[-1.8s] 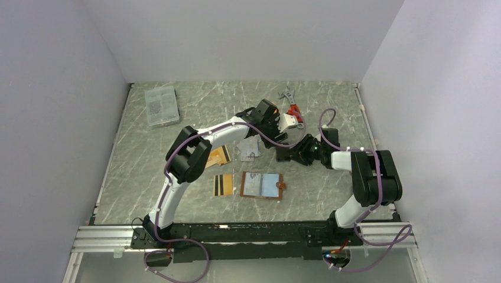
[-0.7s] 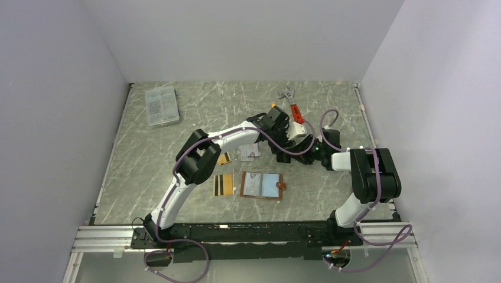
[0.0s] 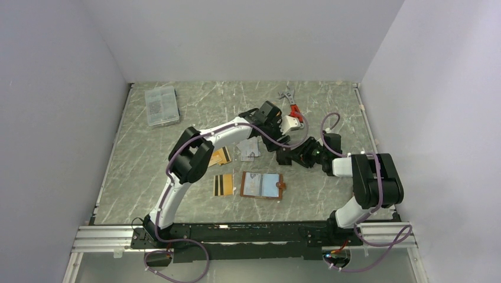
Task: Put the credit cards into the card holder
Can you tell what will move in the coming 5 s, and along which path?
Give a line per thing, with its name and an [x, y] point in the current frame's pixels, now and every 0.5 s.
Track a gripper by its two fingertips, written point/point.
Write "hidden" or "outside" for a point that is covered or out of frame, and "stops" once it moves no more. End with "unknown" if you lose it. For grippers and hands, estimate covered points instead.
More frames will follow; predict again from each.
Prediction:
black credit card: [284, 156] [284, 156] [285, 160] [286, 162] [287, 158] [286, 154] [286, 151] [286, 149] [284, 146] [279, 148] [278, 148]
robot's left gripper: [275, 137]/[279, 150] [279, 141]/[282, 153] [282, 149]/[285, 161] [281, 142]/[285, 154] [269, 143]/[275, 151] [269, 155]/[276, 158] [275, 152]/[281, 152] [277, 152]/[281, 152] [279, 146]/[280, 146] stops
robot's right gripper: [289, 153]/[292, 158] [290, 156]/[293, 161] [290, 158]/[293, 162] [292, 163]/[292, 163] [293, 157]/[293, 157] [293, 155]/[293, 155] [292, 150]/[292, 150] [291, 147]/[291, 148] [289, 146]/[290, 147] [284, 145]/[286, 149] [283, 142]/[284, 145]

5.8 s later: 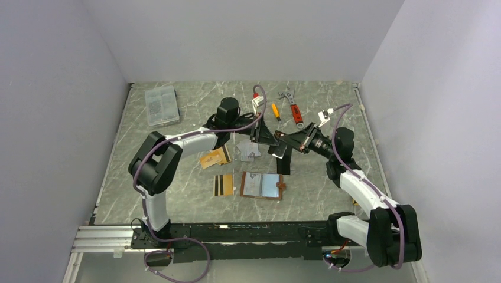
black credit card: [278, 146] [279, 158] [280, 172] [282, 186] [285, 191] [288, 193] [288, 195] [287, 198] [287, 198] [283, 194] [279, 192]
robot's left gripper: [279, 145]/[279, 145] [275, 148]/[276, 148] [258, 162]/[260, 167] [248, 179]/[249, 184] [250, 181]/[251, 185] [254, 184]/[254, 186] [254, 184]/[254, 186] [253, 185]/[252, 186] [252, 185]/[252, 186] [251, 185]/[251, 186] [248, 187]/[248, 187]
robot's right gripper: [281, 137]/[281, 137] [284, 137]/[284, 137] [280, 165]/[280, 165] [282, 183]/[282, 183] [285, 184]/[285, 184] [288, 188]/[288, 188] [291, 193]/[291, 193] [288, 194]/[288, 194] [287, 191]/[287, 191] [284, 186]/[284, 186] [278, 184]/[279, 184]

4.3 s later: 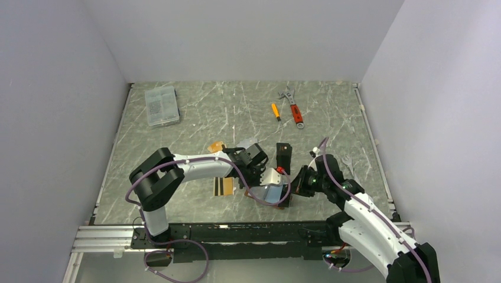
black credit card: [285, 196] [280, 192] [276, 192] [269, 190] [269, 184] [273, 183] stops
robot's right gripper: [286, 189]/[286, 189] [281, 184]/[281, 184] [276, 186]/[276, 186] [269, 185]/[269, 185] [270, 175]/[270, 175] [275, 177]/[275, 177] stops

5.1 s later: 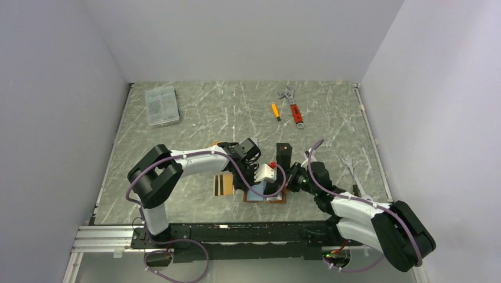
black credit card: [273, 185] [273, 186] [272, 187] [271, 189] [269, 190] [267, 191] [266, 192] [267, 192] [268, 192] [263, 192] [259, 191]
robot's right gripper: [273, 178]/[273, 178] [273, 180]/[273, 180] [272, 181]/[272, 181] [272, 182]/[272, 182] [271, 183]/[271, 183] [269, 185]/[269, 185] [266, 186]/[266, 186] [263, 180]/[271, 185] [273, 186]/[278, 188] [268, 189]/[271, 191] [260, 187]/[265, 189]

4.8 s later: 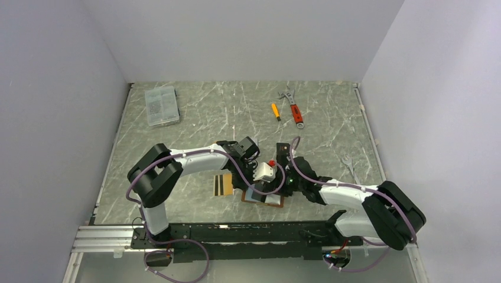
robot's left gripper: [246, 190]/[246, 190] [245, 188]/[245, 188] [244, 185]/[244, 185] [247, 183]/[247, 183] [248, 187]/[248, 187] [252, 184]/[252, 184] [256, 187]/[256, 187] [261, 188]/[261, 188] [273, 187]/[273, 187] [266, 184]/[266, 184] [253, 189]/[253, 189]
robot's right gripper: [264, 189]/[267, 190] [256, 185]/[264, 189] [261, 187]/[271, 190] [265, 190]/[265, 190] [268, 190]/[268, 190] [267, 190]/[267, 190] [268, 190]/[268, 190] [269, 190]/[269, 190] [276, 189]/[276, 189] [280, 188]/[280, 188] [275, 192]/[275, 192]

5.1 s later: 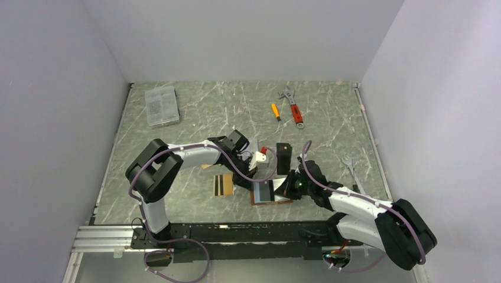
black credit card: [267, 191] [267, 191] [267, 191] [266, 191] [265, 191] [264, 191] [264, 191] [270, 190] [275, 190] stops
robot's left gripper: [252, 190]/[252, 190] [250, 192]/[250, 192] [250, 192]/[250, 192] [252, 191]/[252, 191] [253, 191]/[253, 191] [253, 190]/[253, 190] [252, 190]/[252, 190] [261, 193]/[261, 193] [272, 191]/[272, 191] [274, 191]/[274, 191] [249, 138]/[249, 138]
robot's right gripper: [275, 192]/[275, 192] [276, 188]/[276, 188] [275, 191]/[275, 191] [273, 191]/[273, 191] [273, 183]/[273, 183] [271, 187]/[271, 187] [271, 189]/[271, 189] [270, 189]/[271, 189] [278, 181]/[278, 181] [291, 168]/[294, 170] [274, 149]/[282, 154]

